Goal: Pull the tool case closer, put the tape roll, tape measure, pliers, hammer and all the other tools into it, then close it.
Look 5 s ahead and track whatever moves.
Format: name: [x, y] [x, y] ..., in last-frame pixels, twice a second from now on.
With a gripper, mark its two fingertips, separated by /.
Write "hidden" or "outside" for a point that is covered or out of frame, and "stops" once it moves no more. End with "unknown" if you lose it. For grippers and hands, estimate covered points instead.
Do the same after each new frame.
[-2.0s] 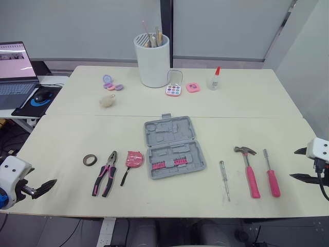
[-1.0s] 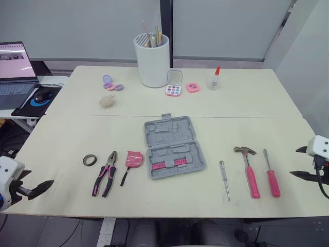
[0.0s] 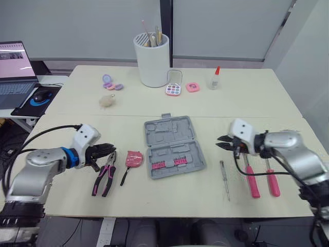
gray tool case: [174, 147] [174, 147] [172, 148] [176, 152] [179, 164] [178, 177] [178, 186] [176, 189] [175, 191] stops
left gripper: [114, 145]/[117, 148] [135, 145]/[136, 147] [144, 147]/[145, 147] [151, 149]/[153, 150] [153, 159]/[155, 160] [151, 172]/[153, 173] [151, 180]/[152, 181] [149, 182]/[151, 183] [149, 185]/[150, 186] [140, 179]/[141, 182] [79, 171]/[86, 175]
right gripper: [217, 139]/[215, 144] [201, 135]/[200, 137] [196, 137]/[196, 139] [198, 144]/[197, 146] [201, 157]/[200, 158] [202, 169]/[201, 170] [202, 177]/[201, 178] [202, 182]/[201, 183] [202, 184]/[200, 185] [212, 180]/[211, 182] [255, 167]/[253, 170]

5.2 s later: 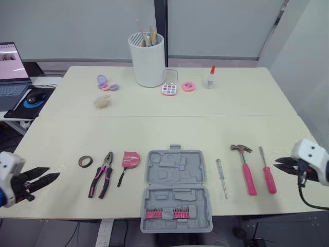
black tape roll: [85, 162] [85, 162] [85, 162] [84, 162] [83, 162] [85, 162] [97, 164] [109, 166] [124, 164] [140, 160] [153, 157]
left gripper: [50, 168]/[60, 173] [20, 178]/[41, 187] [36, 171]/[55, 184] [52, 167]/[67, 179] [69, 163]/[79, 174] [84, 161]/[90, 170] [98, 164]/[102, 171] [111, 167]/[113, 171] [126, 165]/[128, 168] [142, 161]/[144, 164] [155, 157]/[157, 161]
right gripper: [275, 160]/[273, 165] [294, 159]/[289, 184] [220, 142]/[222, 171] [203, 146]/[206, 177] [187, 150]/[190, 182] [175, 154]/[178, 186] [182, 153]/[183, 184] [188, 152]/[188, 183] [191, 150]/[190, 179] [193, 149]/[191, 176] [195, 147]/[191, 173]

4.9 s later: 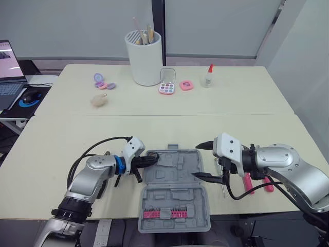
left gripper: [155, 157]/[157, 161] [152, 154]/[156, 161] [150, 150]/[154, 160] [152, 150]/[155, 157] [153, 151]/[155, 155] [150, 150]/[151, 154] [108, 156]/[111, 160] [59, 170]/[67, 175] [34, 188]/[54, 198] [40, 188]/[60, 199] [66, 181]/[87, 190]
right gripper: [195, 147]/[191, 173] [195, 147]/[191, 173] [196, 146]/[192, 173] [196, 146]/[192, 172] [197, 146]/[192, 172] [198, 146]/[193, 172] [223, 149]/[217, 174] [256, 155]/[249, 179] [273, 162]/[267, 186] [268, 156]/[262, 180] [248, 154]/[244, 179]

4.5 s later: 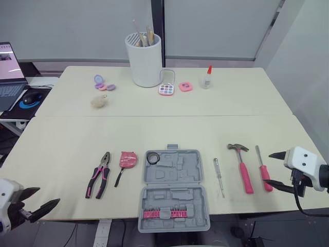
pink tape measure: [131, 161] [131, 161] [131, 161] [131, 161] [131, 161] [131, 161] [127, 168] [121, 180] [119, 185] stops
left gripper: [40, 188]/[60, 199] [66, 181]/[87, 190] [92, 175]/[114, 180] [104, 171]/[127, 175] [111, 168]/[135, 171] [117, 167]/[135, 168] [121, 176]/[127, 176] [116, 190]/[119, 191] [110, 195]/[116, 198] [99, 188]/[113, 203] [101, 169]/[104, 196]
right gripper: [268, 156]/[262, 180] [248, 154]/[244, 179] [228, 152]/[225, 179] [220, 152]/[218, 180] [214, 153]/[214, 181] [211, 153]/[211, 181] [210, 154]/[209, 183] [208, 156]/[208, 185] [206, 157]/[207, 187] [202, 155]/[203, 185] [194, 158]/[197, 190]

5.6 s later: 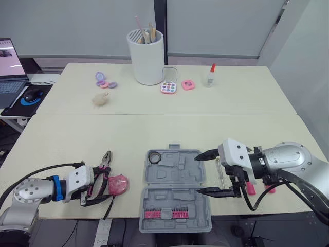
pink tape measure: [118, 186] [118, 186] [118, 186] [119, 181] [129, 172] [151, 163] [153, 162] [167, 163] [208, 182] [231, 200] [221, 201]
left gripper: [110, 170]/[113, 195] [117, 169]/[119, 193] [119, 173]/[121, 195] [123, 169]/[125, 190] [134, 160]/[135, 181] [157, 151]/[156, 174] [159, 150]/[158, 173] [152, 148]/[152, 173] [144, 160]/[145, 189] [147, 173]/[145, 205] [151, 172]/[150, 204]
right gripper: [194, 159]/[196, 191] [191, 159]/[193, 191] [191, 159]/[193, 191] [192, 158]/[193, 189] [181, 159]/[179, 181] [151, 162]/[146, 165] [152, 161]/[149, 161] [167, 162]/[164, 161] [209, 180]/[206, 181] [232, 197]/[229, 200] [221, 199]/[218, 201]

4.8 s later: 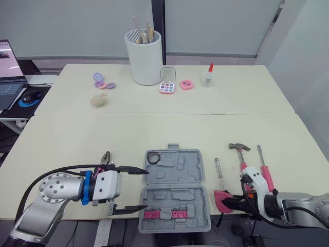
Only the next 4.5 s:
pink tape measure: [224, 202] [217, 200] [219, 199] [219, 198] [219, 198] [219, 198] [219, 198] [218, 197] [223, 185] [205, 168]
left gripper: [150, 173]/[148, 206] [154, 169]/[153, 202] [157, 170]/[156, 202] [160, 171]/[158, 205] [163, 174]/[160, 209] [165, 176]/[161, 211] [166, 177]/[161, 212] [166, 177]/[161, 212] [157, 173]/[154, 206] [150, 158]/[152, 186]
right gripper: [224, 200]/[221, 202] [217, 198]/[214, 199] [228, 192]/[219, 197] [227, 184]/[222, 204] [220, 181]/[223, 210] [218, 182]/[223, 209] [216, 181]/[221, 207] [213, 185]/[217, 206] [218, 174]/[222, 196] [201, 159]/[205, 177]

